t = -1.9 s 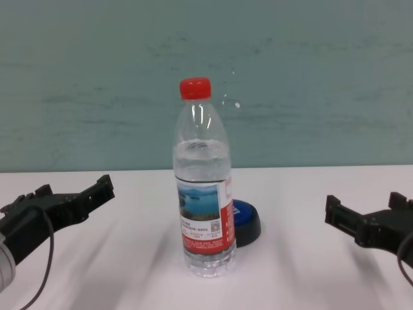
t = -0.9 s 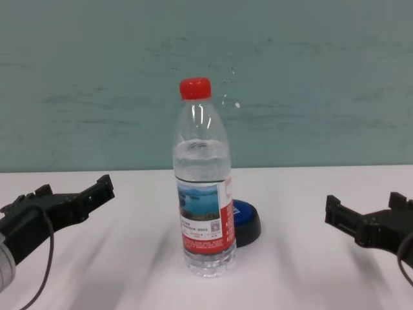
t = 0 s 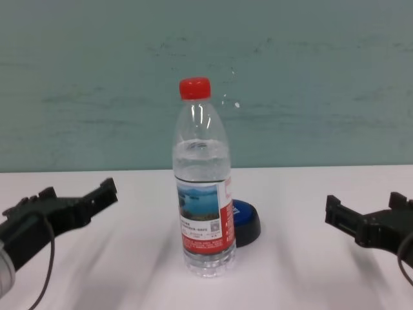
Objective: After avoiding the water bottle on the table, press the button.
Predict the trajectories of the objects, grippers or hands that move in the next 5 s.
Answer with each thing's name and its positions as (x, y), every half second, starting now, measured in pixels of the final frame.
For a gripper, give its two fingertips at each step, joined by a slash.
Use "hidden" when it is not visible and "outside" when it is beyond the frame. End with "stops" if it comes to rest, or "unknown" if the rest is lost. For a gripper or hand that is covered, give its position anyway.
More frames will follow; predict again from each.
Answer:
robot's left gripper: (37, 179)/(96, 185) (42, 184)/(101, 193) (40, 186)/(100, 196) (33, 186)/(94, 198) (31, 190)/(92, 204) (35, 196)/(96, 212) (41, 197)/(102, 217) (52, 201)/(113, 224) (64, 205)/(124, 229) (78, 207)/(138, 231) (91, 208)/(149, 233)

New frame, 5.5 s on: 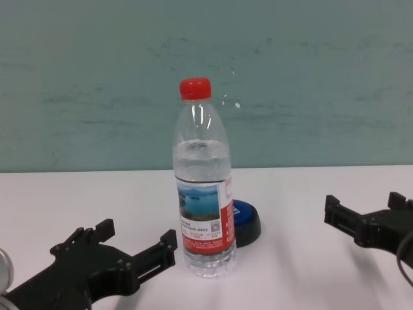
robot's left gripper: (99, 206)/(158, 231) (106, 200)/(165, 225) (109, 196)/(168, 219) (112, 196)/(170, 218) (115, 196)/(173, 219) (116, 197)/(174, 220) (115, 197)/(173, 220) (115, 197)/(172, 220) (115, 196)/(173, 219) (112, 194)/(170, 216) (97, 192)/(155, 213)

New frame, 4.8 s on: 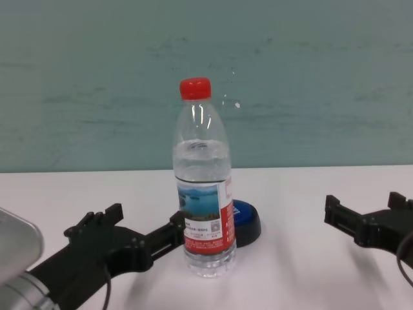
robot's left gripper: (104, 192)/(162, 214) (84, 192)/(142, 212) (64, 188)/(123, 206) (56, 182)/(114, 200) (59, 171)/(117, 188) (68, 161)/(124, 177) (80, 152)/(133, 168) (89, 144)/(141, 161) (95, 139)/(146, 156) (101, 137)/(151, 155) (104, 137)/(154, 155)

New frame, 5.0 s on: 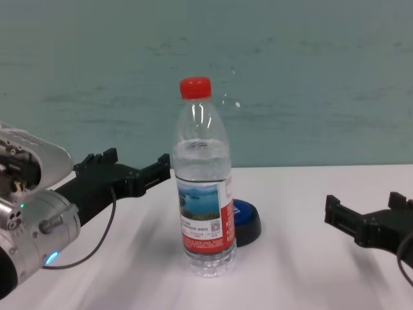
robot's left gripper: (104, 137)/(154, 155) (107, 136)/(157, 154) (102, 135)/(151, 152) (82, 136)/(132, 151) (56, 138)/(109, 153) (37, 142)/(92, 157) (28, 153)/(85, 170) (38, 165)/(96, 184) (51, 175)/(110, 198) stops
robot's right gripper: (327, 190)/(387, 189) (327, 190)/(387, 189) (327, 190)/(387, 189) (327, 190)/(387, 189) (327, 190)/(387, 189) (327, 190)/(387, 189) (327, 190)/(387, 189) (327, 190)/(387, 189) (327, 190)/(386, 189) (328, 184)/(386, 183) (330, 169)/(386, 167)

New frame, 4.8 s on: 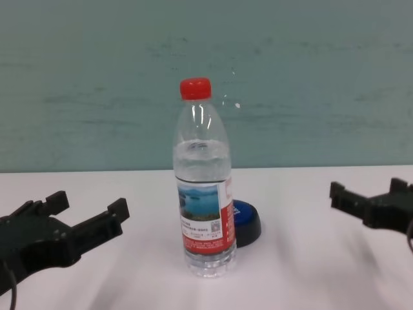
robot's right gripper: (330, 176)/(387, 174) (327, 161)/(382, 158) (323, 154)/(376, 150) (318, 153)/(369, 148) (303, 150)/(352, 144) (283, 150)/(330, 144) (266, 149)/(313, 143) (251, 150)/(295, 143) (238, 160)/(282, 153) (236, 173)/(279, 167) (236, 184)/(279, 178)

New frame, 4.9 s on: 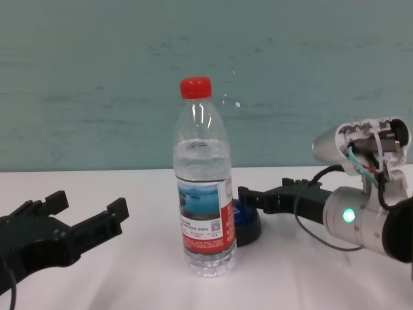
robot's right gripper: (236, 182)/(279, 176) (236, 188)/(279, 183) (241, 181)/(285, 175) (253, 166)/(298, 160) (271, 162)/(319, 156) (285, 159)/(336, 153) (291, 154)/(344, 148) (289, 156)/(345, 150) (277, 166)/(334, 159) (258, 175)/(315, 167) (248, 179)/(305, 171)

